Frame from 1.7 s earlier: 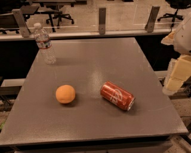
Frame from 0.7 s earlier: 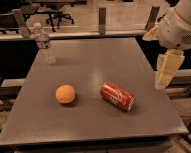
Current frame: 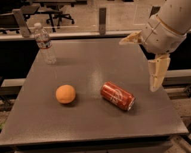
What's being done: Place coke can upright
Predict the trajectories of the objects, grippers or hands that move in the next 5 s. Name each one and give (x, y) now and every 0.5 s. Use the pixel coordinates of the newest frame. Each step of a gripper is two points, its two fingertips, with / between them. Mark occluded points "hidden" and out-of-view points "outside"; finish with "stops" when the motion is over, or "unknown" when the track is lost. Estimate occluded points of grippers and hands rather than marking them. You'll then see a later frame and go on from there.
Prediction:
robot gripper: (153, 91)/(120, 43) (153, 94)/(110, 53) (154, 97)/(100, 63) (154, 95)/(95, 75) (153, 93)/(95, 79) (151, 91)/(94, 82) (145, 85)/(91, 89) (140, 82)/(90, 97) (136, 82)/(94, 105) (135, 82)/(97, 109) (137, 83)/(101, 111)

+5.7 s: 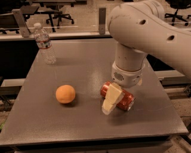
red coke can: (118, 96) (117, 95) (117, 94) (113, 87) (108, 79) (105, 72) (103, 68) (101, 66) (101, 62) (102, 57) (103, 55)
robot gripper: (140, 85)/(105, 113) (134, 89)/(110, 109) (128, 93)/(114, 105) (124, 88)/(107, 95) (119, 82)/(99, 85) (115, 78)/(94, 77) (113, 76)/(91, 72) (111, 76)/(89, 69) (109, 72)/(90, 62) (109, 67)/(91, 55) (109, 64)/(94, 50)

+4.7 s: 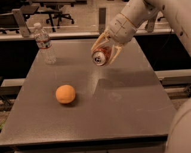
red coke can: (102, 56) (104, 55) (107, 54) (109, 55) (109, 57) (108, 60) (108, 63) (107, 67) (107, 70) stops
robot gripper: (109, 65)/(92, 52) (108, 64)/(96, 49) (108, 64)/(100, 46) (109, 64)/(104, 45) (108, 64)/(105, 46) (106, 65)/(106, 48) (106, 68)/(106, 51) (104, 72)/(106, 56) (104, 74)/(106, 58) (104, 75)/(106, 58) (104, 78)/(106, 58)

